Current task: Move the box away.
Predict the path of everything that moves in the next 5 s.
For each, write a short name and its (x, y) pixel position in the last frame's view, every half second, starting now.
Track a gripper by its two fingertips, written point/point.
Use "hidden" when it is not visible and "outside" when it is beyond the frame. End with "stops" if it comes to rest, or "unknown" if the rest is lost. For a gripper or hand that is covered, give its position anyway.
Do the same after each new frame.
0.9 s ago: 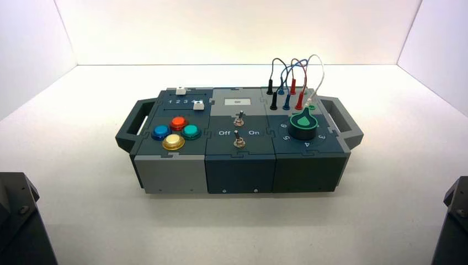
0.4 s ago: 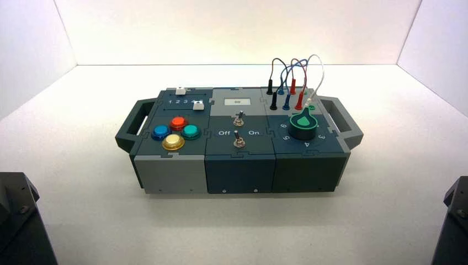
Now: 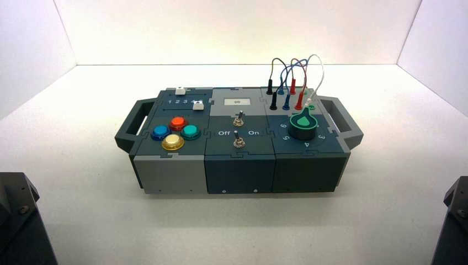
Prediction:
control box with handles: (239, 139) (239, 139) (239, 139) (239, 139) (239, 139) (239, 139) (239, 139) (237, 137) (235, 136) (234, 135) (232, 130)
white wire with plug: (317, 79) (317, 79) (317, 79) (317, 79) (317, 79) (317, 79) (315, 80) (307, 85) (304, 83) (302, 82) (299, 79)
robot's left gripper: outside (85, 39)/(85, 39) (101, 57)/(101, 57) (128, 84)/(128, 84) (136, 103)/(136, 103) (138, 106)/(138, 106) (141, 107)/(142, 107) (147, 103)/(147, 103) (143, 107)/(143, 107) (140, 111)/(140, 111) (143, 104)/(143, 104)
robot's right gripper: outside (387, 15)/(388, 15) (367, 56)/(368, 56) (358, 70)/(359, 70) (349, 86)/(349, 86) (341, 88)/(341, 88) (326, 104)/(326, 104) (319, 100)/(319, 100) (317, 97)/(317, 97) (316, 95)/(316, 95) (312, 92)/(312, 92)

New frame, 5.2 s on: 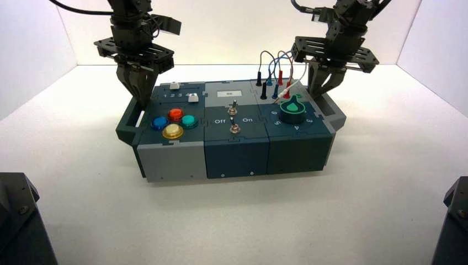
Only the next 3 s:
control box with handles: (231, 128) (230, 121) (230, 115) (231, 108) (230, 103) stops
white wire with plug: (297, 77) (292, 72) (290, 68) (287, 62) (283, 58) stops
robot's left gripper: (145, 100)/(145, 100) (148, 95)/(148, 95) (153, 91)/(153, 91) (155, 84)/(155, 84) (158, 81)/(158, 81) (158, 69)/(158, 69) (154, 60)/(154, 60)
robot's right gripper: (309, 90)/(309, 90) (305, 85)/(305, 85) (305, 82)/(305, 82) (301, 76)/(301, 76) (298, 73)/(298, 73) (299, 66)/(300, 66) (301, 59)/(302, 59)

